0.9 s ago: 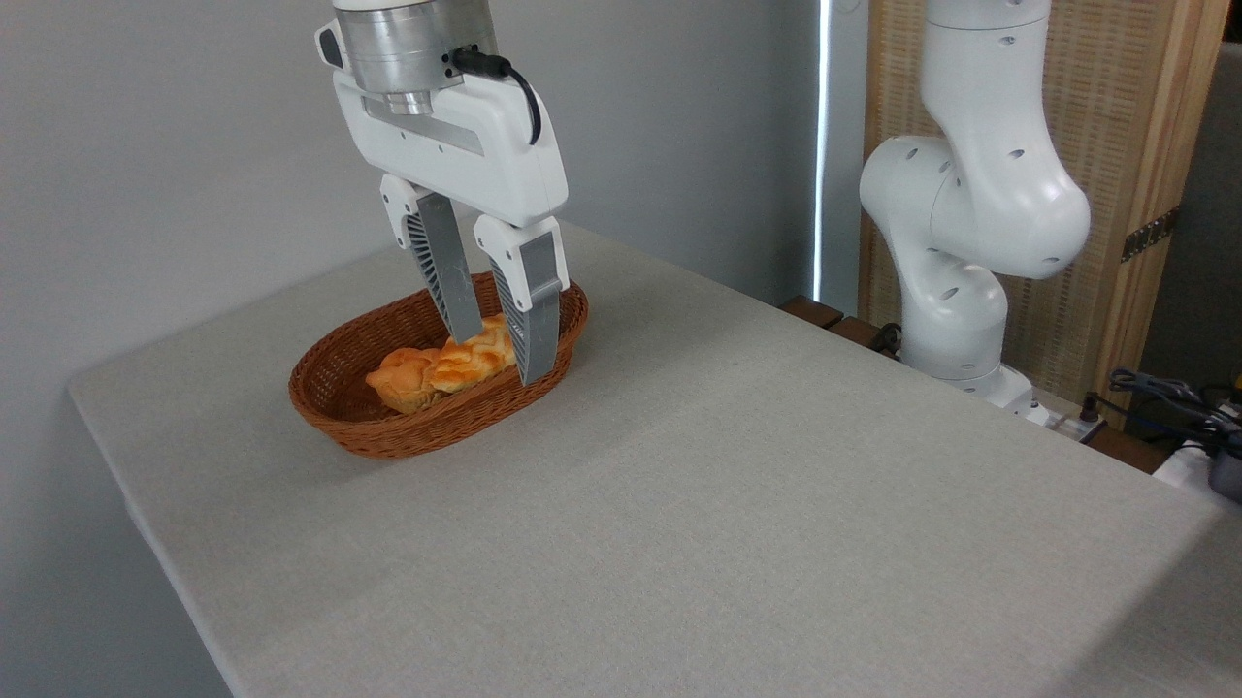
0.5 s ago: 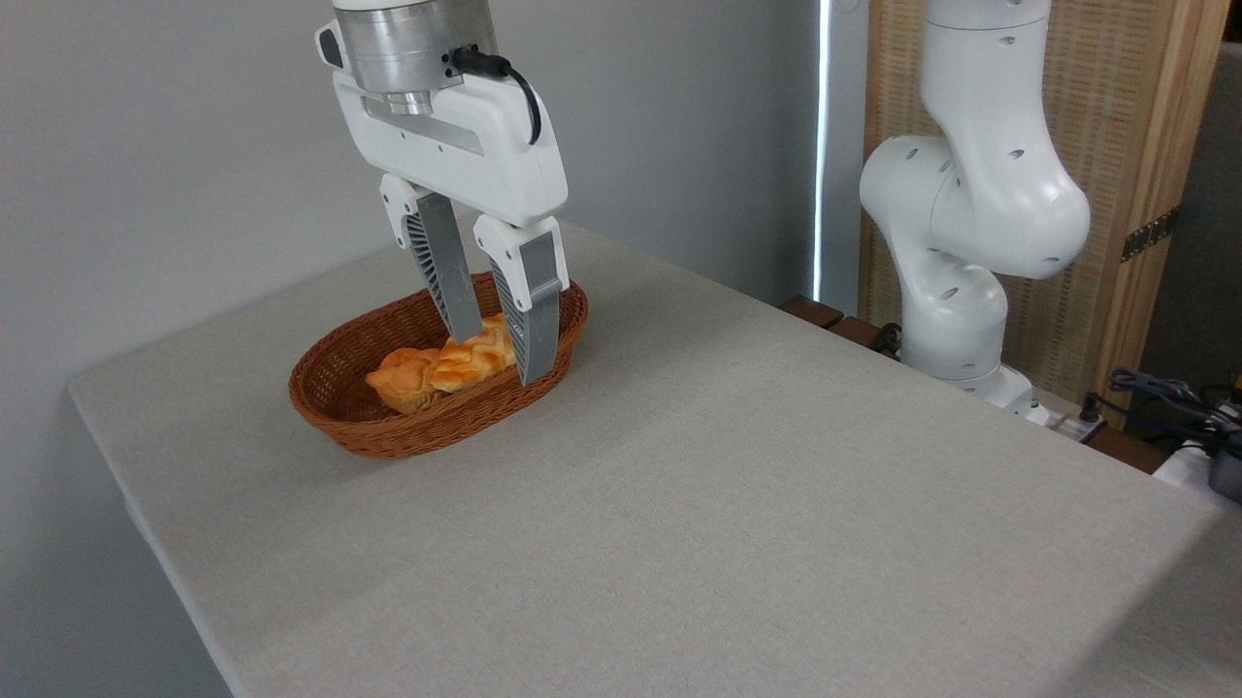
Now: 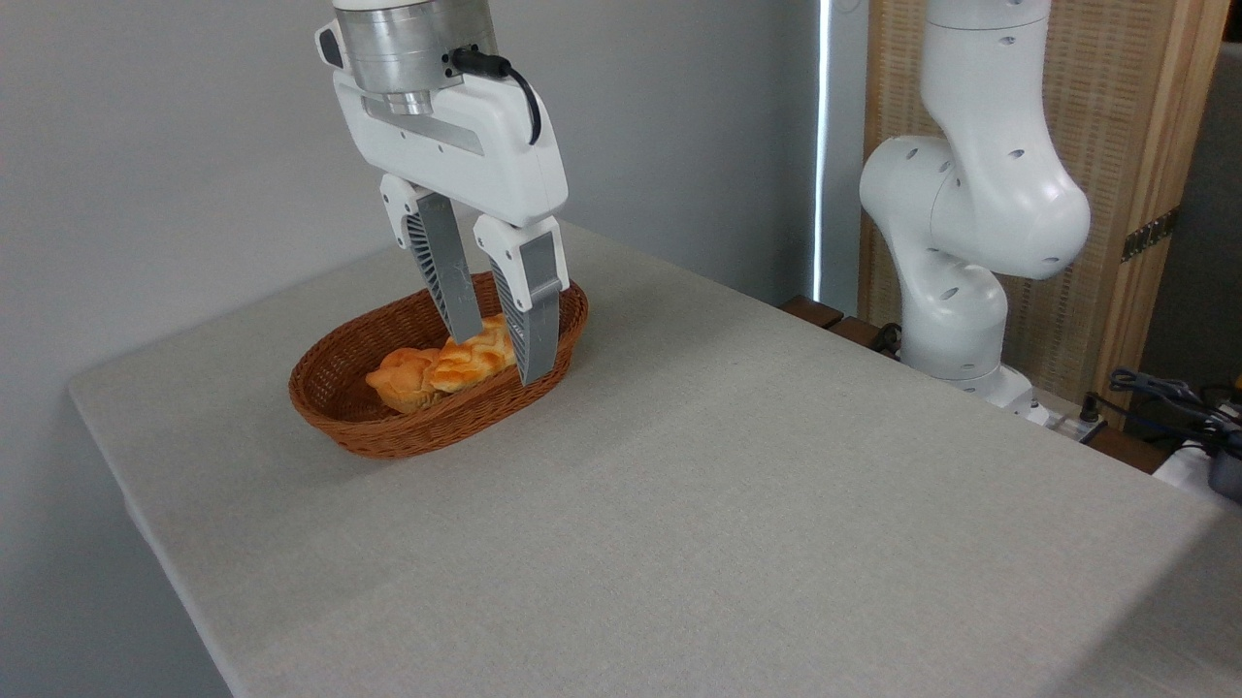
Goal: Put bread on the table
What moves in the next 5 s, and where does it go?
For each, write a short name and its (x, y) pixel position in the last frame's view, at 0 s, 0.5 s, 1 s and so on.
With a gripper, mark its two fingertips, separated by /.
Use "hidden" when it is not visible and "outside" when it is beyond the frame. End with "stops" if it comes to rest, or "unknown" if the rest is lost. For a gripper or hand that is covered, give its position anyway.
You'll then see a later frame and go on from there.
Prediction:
white gripper with grey fingers: (468, 337)/(538, 380) (468, 337)/(538, 380) (450, 320)/(517, 360) (432, 302)/(496, 340) (419, 290)/(483, 326) (444, 303)/(503, 336) (461, 323)/(516, 355) (463, 332)/(517, 363) (462, 338)/(516, 367) (466, 341)/(511, 367) (474, 331)/(512, 357)

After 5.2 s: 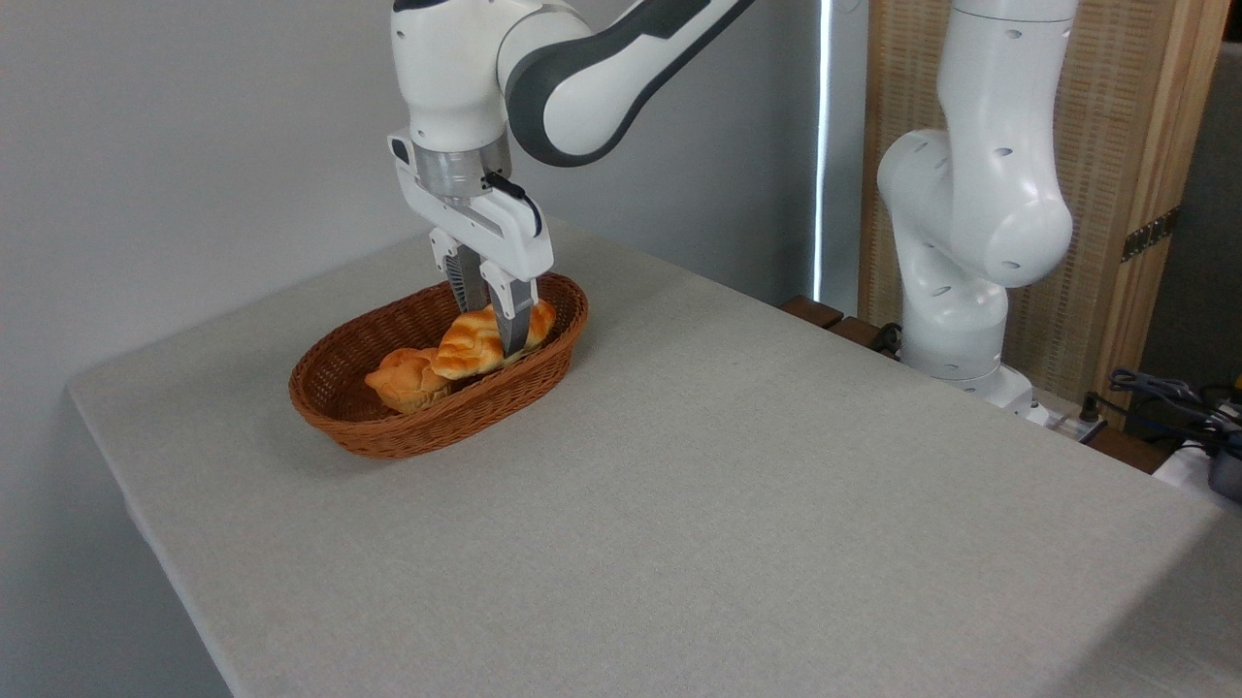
braided golden bread loaf: (493, 339) (473, 331) (478, 363) (489, 405) (500, 447) (503, 459) (508, 470) (512, 496) stops
white gripper with grey fingers: (477, 324)/(514, 351) (458, 316)/(495, 343) (463, 348)/(500, 375) (475, 390)/(511, 418) (487, 432)/(522, 461) (489, 443)/(529, 472) (489, 448)/(532, 477) (471, 439)/(525, 466) (434, 394)/(501, 422) (421, 354)/(499, 395) (419, 344)/(495, 384)

